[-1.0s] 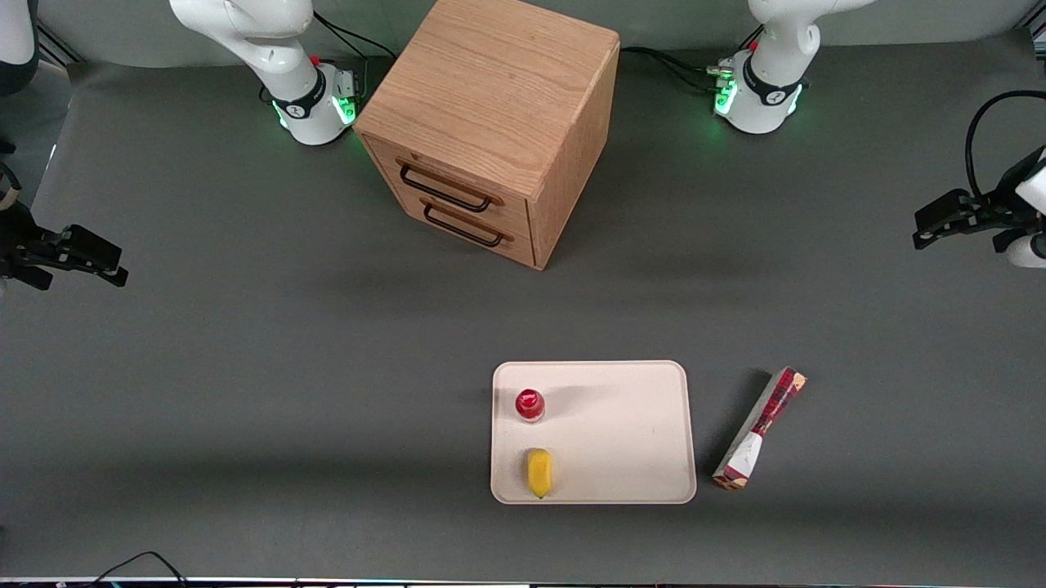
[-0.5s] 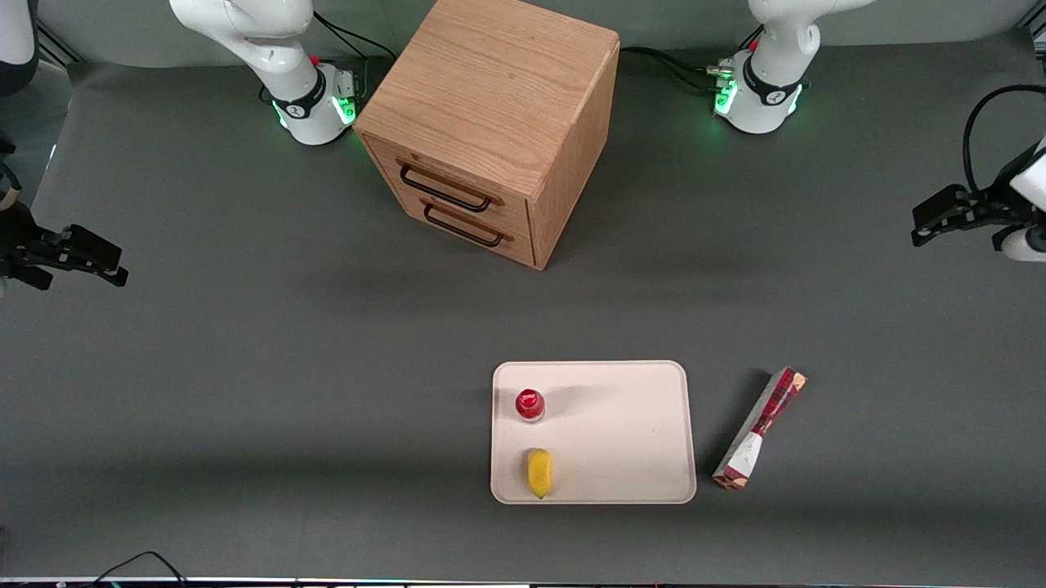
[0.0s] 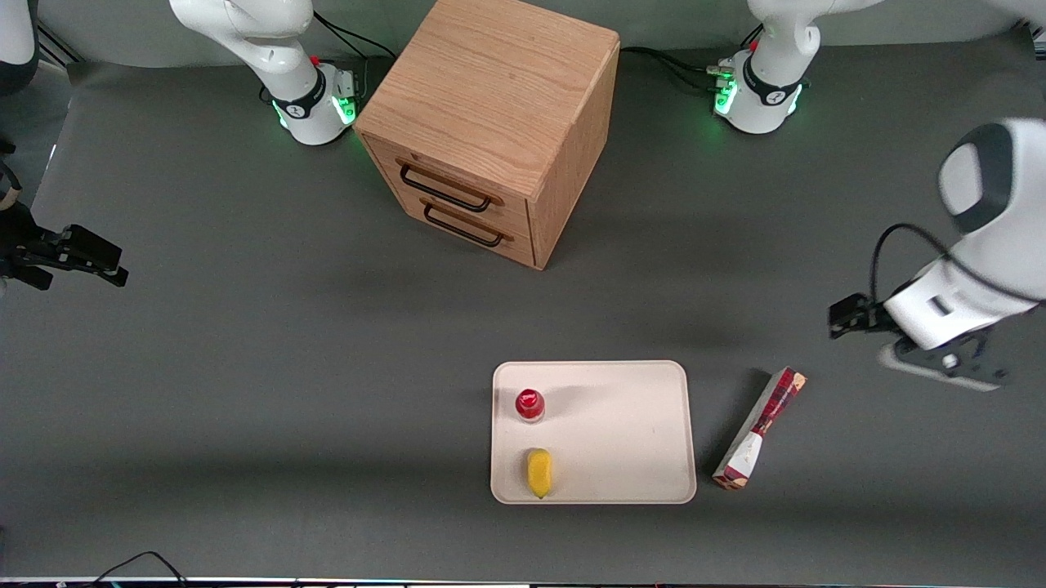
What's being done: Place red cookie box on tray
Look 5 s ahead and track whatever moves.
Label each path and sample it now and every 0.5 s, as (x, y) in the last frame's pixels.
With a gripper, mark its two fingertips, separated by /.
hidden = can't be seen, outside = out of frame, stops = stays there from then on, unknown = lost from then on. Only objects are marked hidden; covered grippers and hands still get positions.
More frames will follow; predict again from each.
red cookie box: (760, 428) (760, 428) (760, 428) (760, 428) (767, 433) (793, 418) (766, 402) (695, 416) (676, 427) stops
gripper: (833, 334)/(894, 349) (758, 379)/(809, 402) (735, 400)/(780, 424) (744, 412)/(780, 431) (763, 427)/(765, 428) (791, 417)/(793, 417) (765, 392)/(767, 392) (690, 412)/(692, 412) (669, 422)/(671, 421) (672, 432)/(674, 432) (661, 436)/(690, 434)

